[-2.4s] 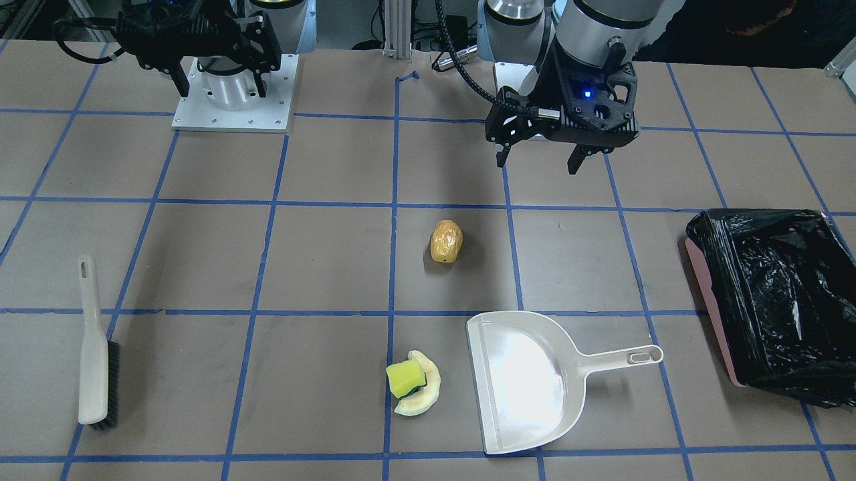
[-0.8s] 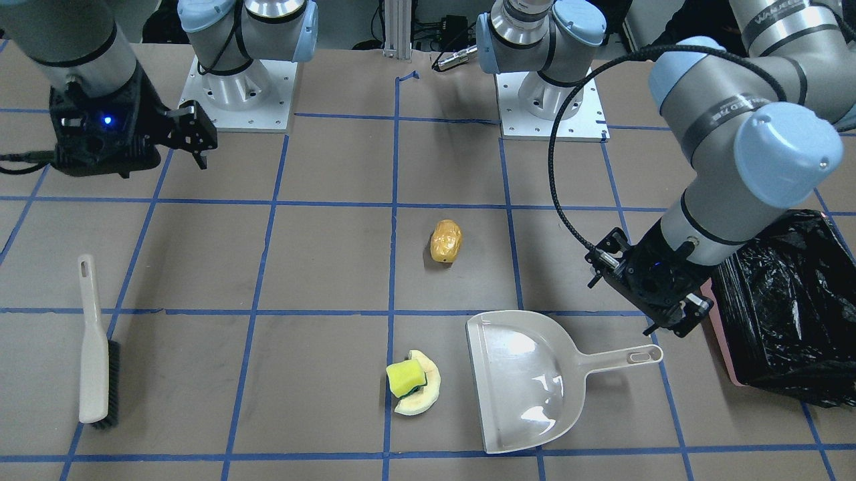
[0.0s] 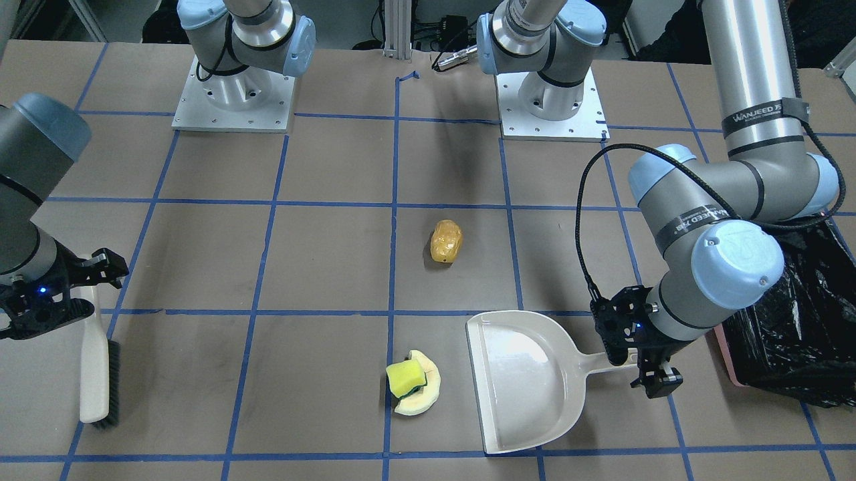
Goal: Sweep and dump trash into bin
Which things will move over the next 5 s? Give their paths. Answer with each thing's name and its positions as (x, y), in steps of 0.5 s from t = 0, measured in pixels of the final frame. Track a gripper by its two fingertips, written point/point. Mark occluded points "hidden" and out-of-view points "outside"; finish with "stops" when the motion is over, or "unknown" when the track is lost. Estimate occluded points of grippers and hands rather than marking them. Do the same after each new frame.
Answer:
white hand brush: (96, 354) (96, 354) (96, 354) (106, 353) (152, 350) (197, 347) (248, 345) (329, 346) (409, 347) (481, 345) (437, 305)
white dustpan: (538, 378) (538, 378) (538, 378) (538, 378) (538, 377) (539, 376) (538, 376) (533, 376) (527, 376) (522, 376) (531, 362)
yellow sponge piece: (405, 378) (405, 378) (405, 378) (405, 378) (405, 378) (405, 378) (410, 377) (446, 368) (483, 360) (517, 351) (527, 341)
pale curved fruit slice: (423, 385) (423, 385) (423, 385) (423, 385) (423, 385) (423, 385) (427, 384) (460, 382) (494, 379) (525, 376) (536, 364)
robot's left gripper: (633, 383)/(613, 329) (631, 382)/(614, 331) (626, 382)/(610, 334) (620, 369)/(613, 349) (619, 366)/(613, 348) (619, 366)/(613, 348) (622, 366)/(616, 348) (620, 363)/(614, 345) (607, 362)/(601, 344) stops
robot's right gripper: (118, 285)/(57, 306) (123, 284)/(69, 306) (111, 282)/(71, 298) (101, 285)/(80, 293) (98, 286)/(82, 291) (153, 267)/(135, 270) (259, 269)/(243, 268) (340, 286)/(325, 285) (420, 287)/(406, 287) (489, 269)/(475, 270) (456, 255)/(441, 256)

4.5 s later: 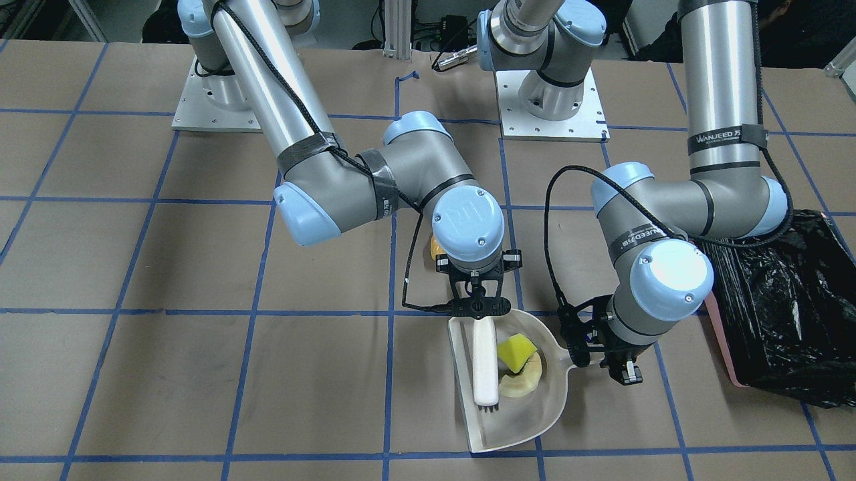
white hand brush: (484, 347) (440, 307) (412, 273) (415, 250) (419, 227) (435, 217) (485, 243) (505, 258) (485, 262) (465, 265) (446, 266)
white dustpan: (522, 377) (530, 363) (537, 344) (537, 313) (537, 282) (538, 260) (540, 267) (540, 282) (541, 288) (543, 295) (544, 299)
golden-brown potato: (445, 242) (445, 242) (445, 242) (445, 242) (445, 242) (459, 246) (509, 261) (531, 279) (509, 284) (488, 288) (472, 291)
yellow sponge piece: (516, 351) (526, 342) (532, 326) (533, 296) (533, 266) (535, 244) (539, 251) (548, 266) (545, 274) (542, 281) (541, 285)
pale curved fruit slice: (524, 377) (535, 365) (543, 347) (543, 317) (543, 287) (543, 265) (546, 272) (559, 294) (559, 297) stops
robot's left gripper: (602, 363)/(596, 345) (606, 362)/(600, 344) (630, 341)/(626, 323) (630, 289)/(627, 273) (613, 257)/(610, 241) (614, 255)/(611, 239) (616, 262)/(612, 246) (618, 270)/(613, 255) (624, 279)/(618, 263) stops
robot's right gripper: (487, 270)/(473, 271) (460, 260)/(445, 260) (403, 185)/(388, 183) (387, 139)/(375, 135) (413, 129)/(401, 125) (457, 162)/(445, 159) (506, 189)/(493, 187) (515, 196)/(502, 195) (487, 196)/(474, 195) (466, 201)/(454, 201) (445, 200)/(432, 200)

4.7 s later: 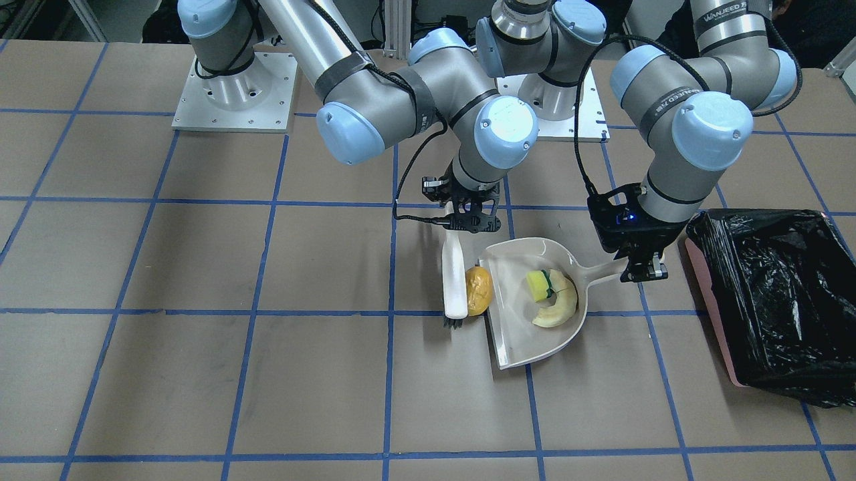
white hand brush: (455, 267) (438, 264) (435, 263) (460, 266) (486, 269) (480, 272) (468, 275) (432, 282) (343, 298) (226, 325) (92, 357)
white dustpan: (543, 298) (545, 300) (545, 301) (544, 302) (542, 303) (541, 303) (541, 302) (541, 302) (541, 301) (564, 300) (599, 298)
golden-brown potato: (477, 290) (467, 292) (468, 293) (492, 293) (516, 294) (518, 296) (514, 298) (513, 299) (514, 298) (540, 295) (579, 291)
yellow sponge piece: (540, 285) (542, 286) (543, 288) (544, 290) (544, 292) (542, 293) (540, 294) (538, 293) (540, 292) (564, 288) (603, 283)
pale curved fruit slice: (559, 302) (561, 304) (562, 305) (557, 308) (553, 311) (553, 310) (553, 309) (554, 308) (556, 308) (580, 305) (619, 302)
robot's left gripper: (623, 279)/(617, 264) (629, 282)/(622, 266) (623, 286)/(618, 270) (617, 289)/(612, 273) (616, 297)/(607, 269) (614, 297)/(605, 271) (610, 294)/(605, 277) (610, 293)/(605, 277) (613, 291)/(608, 275) (618, 289)/(612, 273) (671, 275)/(661, 259)
robot's right gripper: (456, 202)/(443, 202) (438, 199)/(425, 198) (443, 196)/(430, 194) (465, 198)/(453, 197) (499, 206)/(486, 205) (501, 213)/(488, 212) (473, 214)/(461, 214) (445, 213)/(432, 212) (364, 222)/(349, 219) (226, 254)/(209, 252) (119, 288)/(101, 288)

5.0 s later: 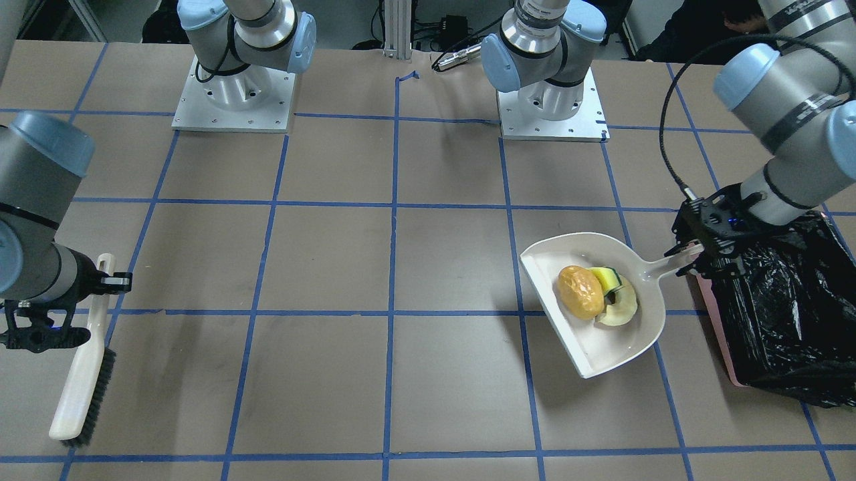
white dustpan: (601, 298) (690, 283) (779, 268) (815, 252) (831, 238) (826, 246) (803, 264) (709, 307) (634, 345) (589, 365) (558, 375)
golden-brown potato: (580, 291) (674, 278) (767, 264) (795, 253) (802, 244) hidden hidden hidden hidden hidden hidden
yellow sponge piece: (605, 283) (692, 265) (780, 246) (815, 236) (830, 232) (808, 270) hidden (801, 287) hidden hidden (802, 287)
pale curved fruit slice: (621, 302) (712, 284) (803, 266) (834, 252) (844, 245) (820, 293) (807, 323) stops
robot's left gripper: (675, 274)/(666, 258) (767, 245)/(753, 231) (845, 211)/(828, 199) outside outside outside outside (819, 272)/(804, 254) (706, 335)/(697, 316) (636, 377)/(631, 358) (622, 381)/(619, 362)
robot's right gripper: (117, 289)/(99, 288) (117, 289)/(101, 289) (123, 290)/(107, 290) (133, 299)/(89, 298) (121, 282)/(56, 281) (161, 218)/(86, 220) (205, 158)/(130, 156) (204, 133)/(127, 131) stops

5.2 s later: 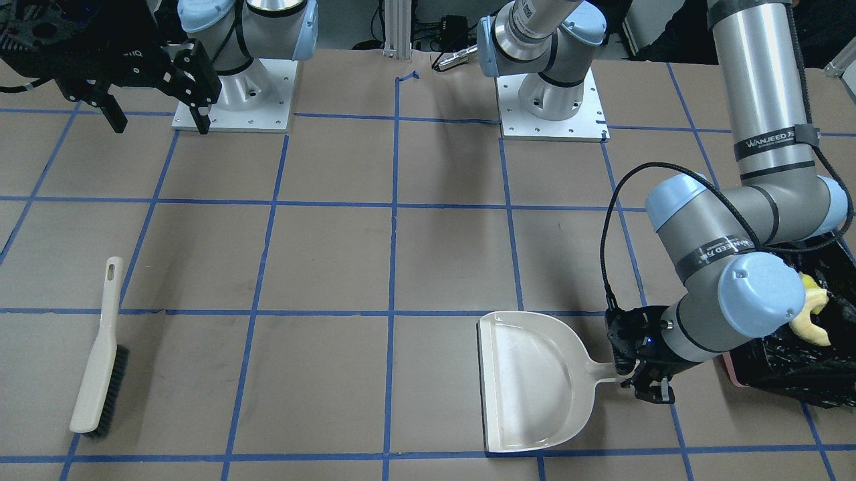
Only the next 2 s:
robot's left gripper: (623, 383)/(618, 359) (634, 393)/(618, 337) (598, 354)/(559, 304) (613, 246)/(550, 215) (618, 154)/(549, 142)

